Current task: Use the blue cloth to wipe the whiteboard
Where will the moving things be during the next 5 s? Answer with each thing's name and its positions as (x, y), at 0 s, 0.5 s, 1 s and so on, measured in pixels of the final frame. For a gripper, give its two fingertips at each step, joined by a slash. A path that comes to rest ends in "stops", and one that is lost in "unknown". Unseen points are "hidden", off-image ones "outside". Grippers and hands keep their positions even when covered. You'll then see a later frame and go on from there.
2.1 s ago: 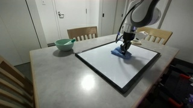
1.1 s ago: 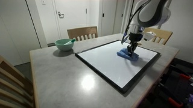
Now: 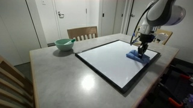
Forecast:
blue cloth: (138, 57) (139, 56) (141, 56) (142, 55) (142, 55) (141, 54) (139, 53) (136, 51) (131, 50) (127, 48) (124, 47)
black-framed whiteboard: (119, 61) (119, 61) (119, 61) (119, 61) (119, 61) (119, 61) (118, 61) (117, 60) (116, 59) (114, 59) (114, 58)
gripper: (140, 58)/(140, 58) (142, 58)/(141, 58) (142, 57)/(141, 58) (144, 56)/(144, 57) (144, 56)/(144, 56) (143, 55)/(143, 55) (142, 54)/(141, 54) (137, 52)/(137, 53) (133, 50)/(132, 51) (129, 49)/(128, 49) (126, 48)/(125, 48)

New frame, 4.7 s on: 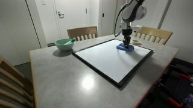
blue cloth: (125, 47) (122, 46) (120, 45) (118, 44) (116, 44) (115, 43) (113, 42) (112, 41) (116, 41) (116, 40) (117, 41)
gripper: (127, 48)/(127, 49) (124, 47)/(124, 47) (121, 46)/(121, 46) (120, 45)/(119, 46) (119, 45)/(118, 45) (117, 44)/(116, 44) (113, 43)/(113, 43) (113, 42)/(113, 43) (118, 41)/(117, 42) stops

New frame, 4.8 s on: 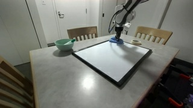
blue cloth: (116, 40) (119, 41) (122, 43) (125, 44) (125, 44) (127, 44) (133, 46) (139, 47) (143, 49) (149, 51) (151, 51)
black-framed whiteboard: (113, 58) (113, 58) (113, 58) (113, 58) (113, 58) (113, 58) (115, 59) (117, 60) (118, 60) stops
gripper: (118, 41)/(118, 42) (120, 42)/(119, 42) (124, 43)/(123, 44) (127, 44)/(126, 45) (127, 44)/(127, 45) (128, 45)/(128, 45) (134, 47)/(134, 47) (140, 48)/(140, 49) (143, 49)/(143, 50) (151, 51)/(151, 52) (153, 51)/(152, 52)

